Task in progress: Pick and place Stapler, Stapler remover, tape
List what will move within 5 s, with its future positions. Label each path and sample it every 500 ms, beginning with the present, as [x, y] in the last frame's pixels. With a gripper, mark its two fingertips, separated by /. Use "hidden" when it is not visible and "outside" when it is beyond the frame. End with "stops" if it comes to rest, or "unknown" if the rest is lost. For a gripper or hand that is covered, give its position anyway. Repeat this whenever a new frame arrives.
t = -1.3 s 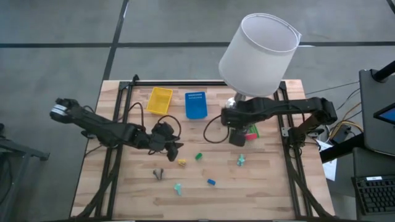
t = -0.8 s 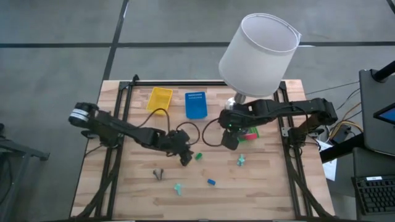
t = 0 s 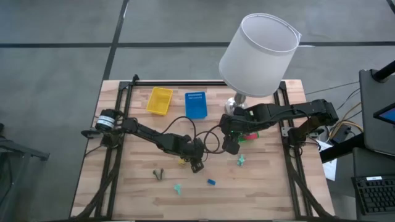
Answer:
robot's left gripper: [198, 153]/[201, 159] [192, 152]/[195, 158] [187, 162]/[186, 169] [187, 163]/[187, 169] [188, 160]/[188, 167] [188, 160]/[188, 166] [189, 157]/[189, 161] [191, 135]/[192, 137] [194, 105]/[196, 107] [193, 100]/[195, 102] [193, 101]/[195, 102]
robot's right gripper: [225, 139]/[228, 130] [224, 138]/[227, 129] [221, 136]/[224, 128] [219, 136]/[222, 128] [217, 136]/[221, 128] [217, 135]/[220, 127] [216, 135]/[220, 127] [220, 139]/[225, 131] [223, 147]/[228, 139] stops

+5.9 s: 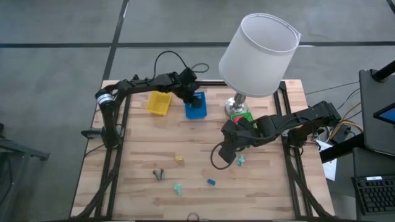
robot's left gripper: [197, 104]/[200, 107] [183, 140]/[183, 145] [180, 152]/[180, 158] [179, 155]/[178, 164] [179, 154]/[179, 163] [181, 154]/[180, 162] [180, 155]/[180, 159] [189, 145]/[189, 149] [192, 113]/[194, 116] [193, 102]/[195, 103] [197, 98]/[200, 101]
robot's right gripper: [222, 145]/[227, 137] [221, 144]/[226, 137] [220, 139]/[225, 131] [220, 137]/[225, 130] [219, 137]/[224, 130] [219, 137]/[224, 130] [218, 137]/[223, 130] [218, 137]/[223, 130] [218, 138]/[223, 131] stops

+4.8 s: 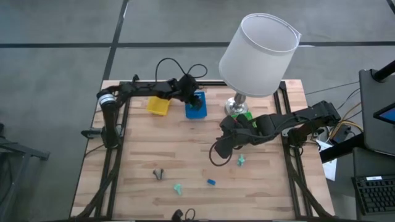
robot's left gripper: [196, 98]/[199, 100] [193, 101]/[197, 103] [193, 104]/[197, 107] [181, 117]/[184, 120] [172, 135]/[174, 140] [170, 141]/[172, 145] [169, 142]/[171, 147] [169, 142]/[171, 147] [169, 144]/[171, 148] [166, 149]/[168, 154] [166, 150]/[167, 155]
robot's right gripper: [217, 139]/[223, 132] [217, 142]/[223, 135] [221, 150]/[226, 143] [216, 161]/[219, 153] [220, 172]/[223, 165] [208, 186]/[211, 178] [211, 187]/[214, 179] [212, 184]/[214, 180] [201, 172]/[202, 169] [193, 131]/[195, 129] [194, 112]/[196, 110]

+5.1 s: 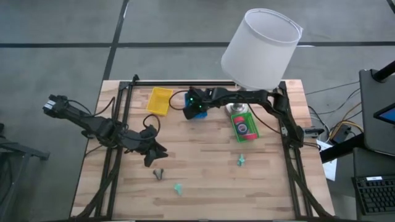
robot's right gripper: [194, 111]/[197, 110] [194, 111]/[198, 110] [192, 114]/[199, 112] [187, 119]/[192, 116] [186, 148]/[191, 142] [202, 170]/[207, 164] [224, 168]/[230, 162] [235, 166]/[242, 162] [243, 161]/[249, 161] [242, 160]/[246, 161] [241, 160]/[245, 161]

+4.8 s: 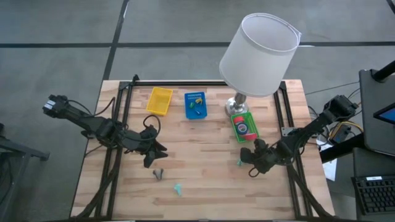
teal staple remover: [241, 160] [241, 160] [229, 156] [209, 150] [185, 141] [179, 137] [177, 135] [176, 133] stops
robot's left gripper: [166, 150]/[168, 155] [166, 150]/[168, 155] [167, 149]/[168, 154] [176, 151]/[177, 157] [178, 154]/[176, 160] [175, 144]/[172, 149] [176, 136]/[174, 141] [177, 136]/[176, 141] [177, 135]/[177, 138] stops
robot's right gripper: [242, 160]/[246, 161] [241, 160]/[243, 161] [236, 159]/[236, 159] [214, 152]/[214, 152] [189, 144]/[189, 144] [184, 140]/[184, 140] [182, 138]/[182, 138] stops

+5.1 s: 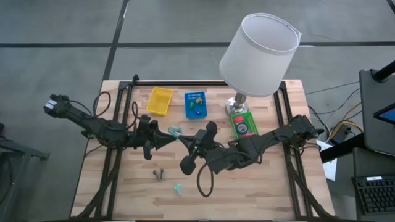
teal staple remover: [175, 131] [165, 124] [157, 111] [154, 102] [156, 100] [161, 102] [162, 105] stops
robot's left gripper: [176, 136]/[176, 136] [167, 128]/[167, 128] [157, 111]/[157, 111] [160, 101]/[160, 101] [153, 98]/[153, 98] [162, 102]/[162, 102] [161, 106]/[162, 105] [167, 104]/[170, 103] [165, 125]/[164, 125] [158, 139]/[159, 141] [158, 140]/[159, 142]
robot's right gripper: [180, 138]/[180, 138] [179, 141]/[184, 135] [181, 139]/[186, 132] [187, 131]/[190, 126] [194, 128]/[196, 123] [195, 124]/[197, 121] [195, 119]/[197, 115] [195, 111]/[197, 108] [186, 117]/[188, 115] [186, 148]/[188, 147] [180, 184]/[183, 181]

